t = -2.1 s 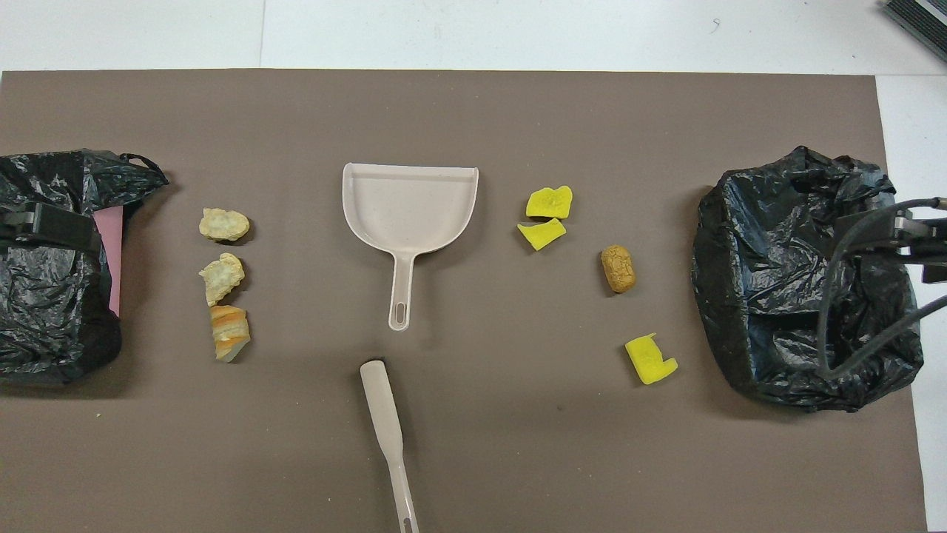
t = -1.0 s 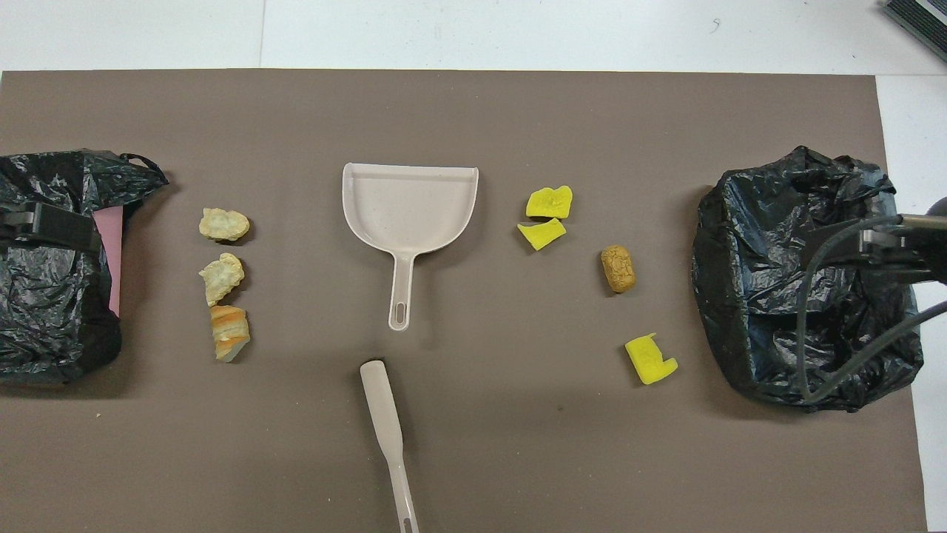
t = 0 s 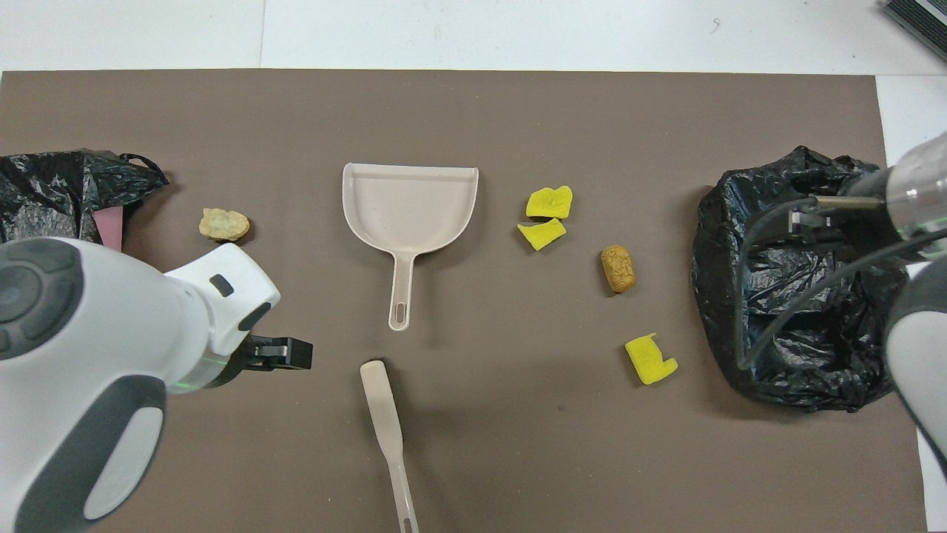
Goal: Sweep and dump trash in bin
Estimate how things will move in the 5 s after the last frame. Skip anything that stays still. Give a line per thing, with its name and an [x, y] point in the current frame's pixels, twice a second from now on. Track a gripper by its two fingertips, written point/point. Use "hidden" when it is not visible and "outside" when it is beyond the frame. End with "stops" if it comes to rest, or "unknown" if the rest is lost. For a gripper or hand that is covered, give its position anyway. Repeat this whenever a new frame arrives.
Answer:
beige dustpan: [410, 219] [410, 219] [410, 219] [410, 219] [410, 219] [410, 219] [410, 212] [406, 199] [408, 223] [419, 263] [417, 280]
beige hand brush: [389, 441] [389, 441] [389, 441] [389, 441] [382, 438] [300, 399] [240, 349] [178, 293] [203, 299] [273, 322] [262, 295]
ragged pale bread piece: hidden [222, 277] [222, 277] [222, 277] [222, 277] [222, 277] [222, 277] [222, 277] [248, 275] [292, 271] [311, 267]
orange striped croissant piece: hidden [229, 332] [229, 332] [229, 332] [229, 332] [229, 332] [229, 332] [229, 332] [250, 335] [286, 342] [289, 344]
robot's left gripper: [289, 356]/[215, 355] [375, 401]/[311, 409] [424, 452]/[367, 460] [415, 469]/[388, 474] [381, 454]/[365, 458] [313, 425]/[297, 428] [239, 367]/[222, 369] [185, 313]/[169, 316] [197, 347]/[181, 350] [284, 346]/[269, 351] [312, 303]/[297, 308]
robot's right gripper: [840, 251]/[755, 244] [667, 235]/[595, 235] [528, 256]/[464, 253] [456, 278]/[399, 275] [435, 281]/[384, 280] [422, 282]/[396, 282] [420, 279]/[402, 279] [431, 263]/[412, 268] [465, 264]/[452, 278] [481, 265]/[475, 283] [487, 280]/[485, 299]

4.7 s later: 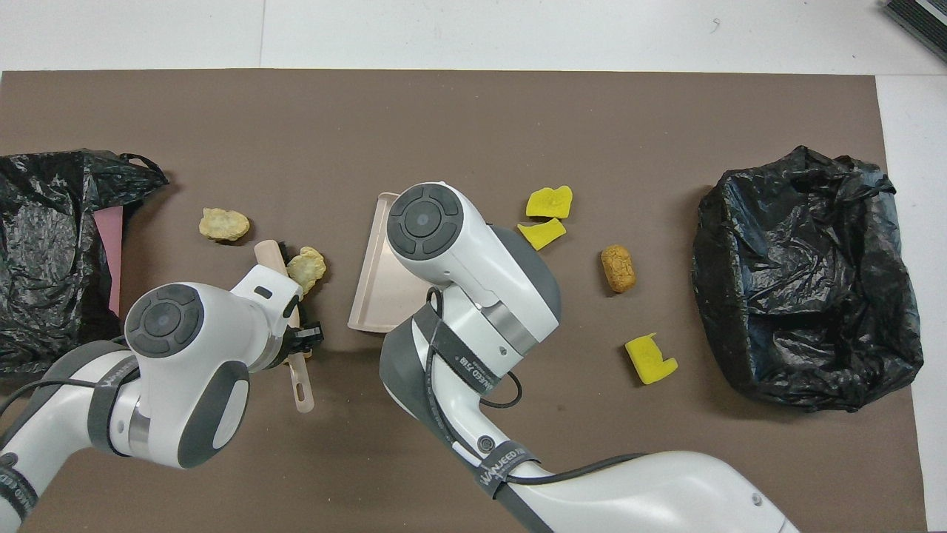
beige dustpan: [417, 268] [417, 290] [417, 305] [415, 307] [413, 308] [413, 308] [412, 309] [412, 314] [413, 317] [413, 317] [406, 301]
beige hand brush: [286, 321] [242, 273] [204, 244] [206, 246] [295, 270] [305, 293] [249, 317] [242, 357] [312, 376] [336, 375] [313, 343]
small pale bread piece: [223, 224] [223, 224] [223, 224] [247, 226] hidden hidden [397, 301] [398, 305] [410, 304] hidden [408, 272]
ragged pale bread piece: [305, 271] [316, 264] [322, 256] [322, 251] [345, 281] [360, 307] [357, 309] [356, 318] [379, 318] [396, 312] [394, 282]
orange striped croissant piece: [290, 343] [287, 344] [286, 345] [286, 345] hidden hidden [286, 345] [296, 344] [345, 337] [369, 330] [370, 304]
robot's left gripper: [310, 338]/[296, 342] [282, 280]/[266, 285] [182, 274]/[166, 277] [206, 276]/[191, 276] [300, 296]/[286, 293] [323, 323]/[308, 318] [239, 348]/[222, 348] [232, 400]/[216, 403] [332, 399]/[317, 402] [376, 392]/[361, 394] [327, 361]/[311, 364]
robot's right gripper: [485, 273]/[482, 291] [488, 287]/[487, 305] [483, 293]/[482, 312] [483, 295]/[481, 314] [480, 297]/[479, 316] [481, 297]/[479, 316] [479, 296]/[478, 315] [477, 294]/[478, 313] [478, 295]/[480, 314] [478, 294]/[480, 313] [474, 280]/[476, 299]

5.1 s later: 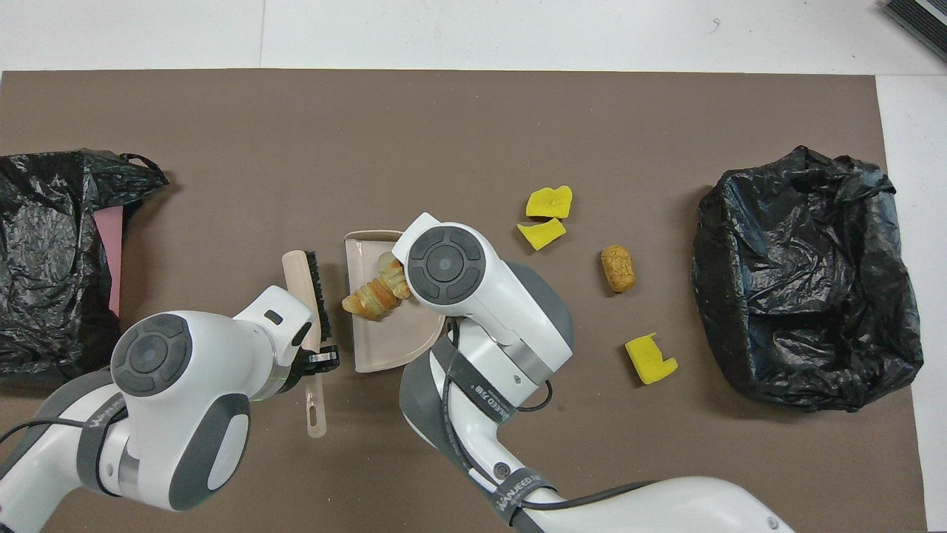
beige dustpan: [404, 298] [443, 274] [481, 251] [517, 250] [686, 241] [756, 245] [792, 252] [833, 264] [841, 274] [855, 273] [871, 267]
beige hand brush: [308, 336] [333, 362] [359, 387] [374, 405] [396, 432] stops
small pale bread piece: [408, 272] [456, 248] [504, 223] [542, 223] [705, 215] [780, 221] [815, 230] [844, 242] [817, 247] [787, 240] [756, 229]
ragged pale bread piece: [394, 275] [437, 250] [481, 224] [516, 225] [676, 215] [749, 220] [785, 228] [825, 243] [832, 257] [816, 240] [790, 212]
orange striped croissant piece: [370, 299] [410, 274] [450, 250] [484, 250] [642, 239] [711, 242] [746, 249] [780, 258] [769, 261] stops
robot's left gripper: [321, 363]/[306, 366] [336, 381]/[320, 384] [388, 427]/[372, 430] [398, 452]/[383, 454] [416, 413]/[363, 423] [363, 329]/[304, 337] [296, 286]/[232, 289] [207, 258]/[135, 256] [172, 258]/[96, 256] [169, 264]/[93, 262] [155, 262]/[79, 262]
robot's right gripper: [475, 276]/[476, 295] [505, 247]/[505, 267] [617, 237]/[618, 257] [765, 236]/[765, 257] [812, 241]/[812, 264] [880, 253]/[879, 275] [928, 264]/[926, 286] outside outside outside outside

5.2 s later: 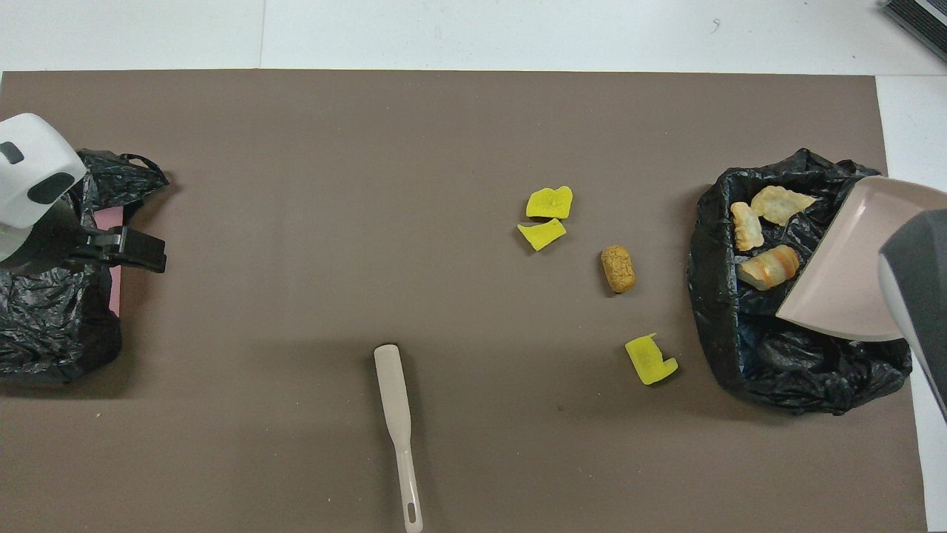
beige dustpan: [876, 265] [808, 240] [651, 191] [620, 191] [448, 197] [412, 201] [404, 201] stops
robot's right gripper: outside [931, 280]/[912, 301] [718, 263]/[694, 275] [549, 262]/[527, 267] [444, 263]/[425, 264] [414, 266]/[395, 266] [413, 266]/[395, 266] [435, 242]/[394, 240] [459, 247]/[392, 243] [496, 322]/[424, 321] [457, 411]/[388, 418]

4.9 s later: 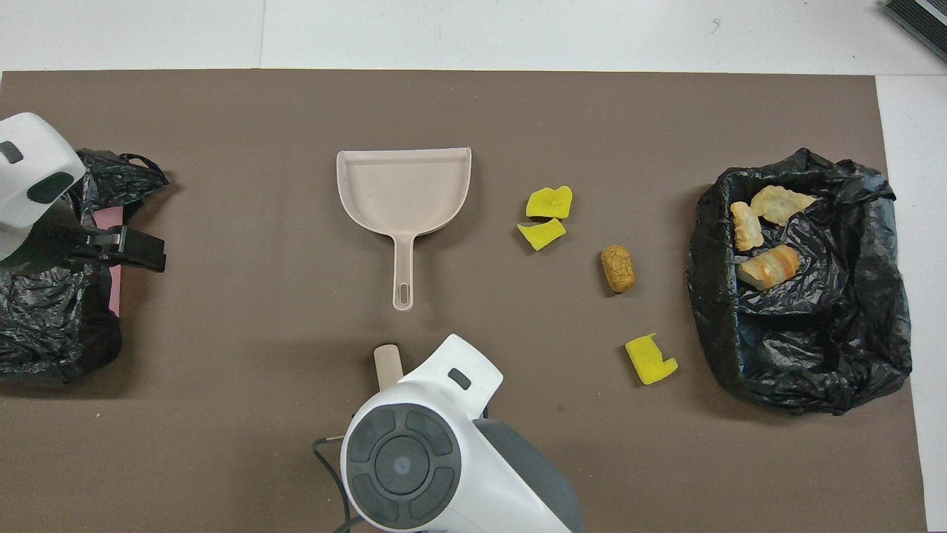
beige hand brush: [398, 432] [398, 432] [398, 432] [399, 430] [401, 427] [441, 419] [522, 416] [597, 415] [635, 428] [655, 428] [655, 401]
robot's left gripper: [155, 261]/[79, 261] [155, 261]/[79, 261] [155, 261]/[79, 261] [155, 261]/[79, 261] [155, 261]/[79, 261] [155, 261]/[79, 261] [211, 260]/[136, 254] [355, 277]/[293, 274] [414, 270]/[359, 269] [417, 271]/[370, 270] [417, 274]/[389, 273]
robot's right gripper: [460, 406]/[390, 412] [431, 454]/[370, 467] [432, 475]/[375, 491] [425, 478]/[385, 489] [411, 482]/[395, 485] [451, 478]/[433, 479] [518, 481]/[500, 476] [587, 474]/[570, 466] [624, 500]/[609, 490] [645, 479]/[630, 469] [642, 434]/[627, 426]

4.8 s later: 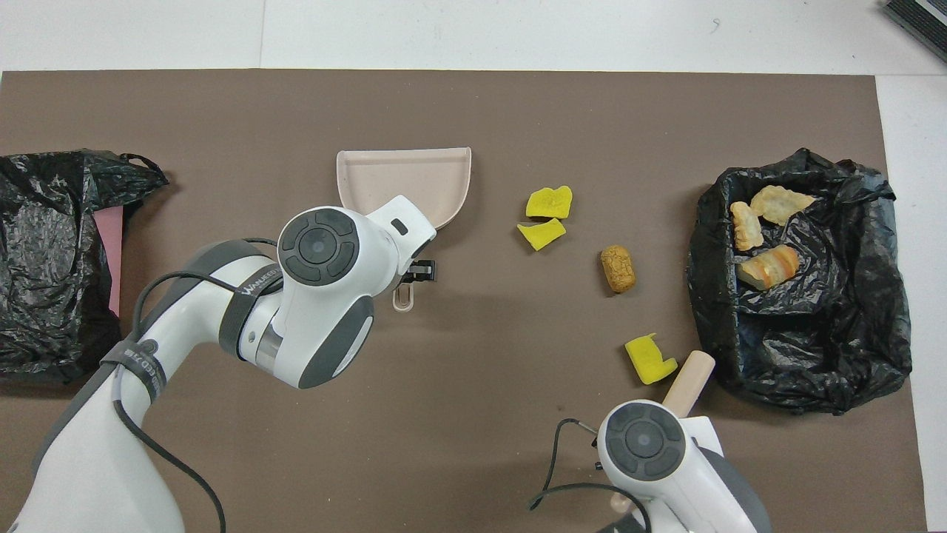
beige dustpan: [404, 201] [402, 194] [398, 190] [390, 197] [393, 196] [371, 183] [343, 178] [357, 227] [396, 267] [419, 274] [425, 271]
beige hand brush: [661, 428] [644, 362] [617, 303] [571, 277] [561, 275] hidden [610, 266] [584, 276] [559, 287] [513, 302] [503, 287]
lobed yellow scrap: [549, 201] [549, 201] [547, 200] [539, 194] [536, 191] [536, 191] [536, 191] [536, 191] [530, 191] [519, 191] [515, 191]
wedge-shaped yellow scrap: [542, 234] [542, 234] [537, 234] [518, 233] [503, 235] [503, 235] [503, 235] [503, 235] [492, 238] [452, 235] [422, 238]
L-shaped yellow scrap: [650, 360] [624, 330] [605, 308] hidden hidden hidden [564, 306] [564, 306] hidden hidden hidden
brown nugget: [617, 268] [617, 268] [603, 259] [559, 232] hidden [540, 237] [540, 237] [540, 237] [528, 240] [486, 250] [451, 251]
robot's left gripper: [422, 274]/[378, 273] [409, 266]/[392, 265] [369, 260]/[351, 254] [372, 273]/[350, 265] [375, 274]/[349, 265] [341, 257]/[324, 250] [287, 242]/[272, 231] [272, 264]/[265, 247] [306, 300]/[301, 282] [339, 305]/[335, 287] [342, 299]/[339, 281]
robot's right gripper: [645, 457]/[630, 449] [641, 390]/[626, 383] [602, 334]/[588, 328] [559, 325]/[544, 323] [580, 323]/[563, 321] [605, 320]/[588, 319] [629, 302]/[612, 303] [594, 319]/[578, 320] [579, 323]/[564, 324] [517, 348]/[501, 350] [513, 334]/[497, 336]

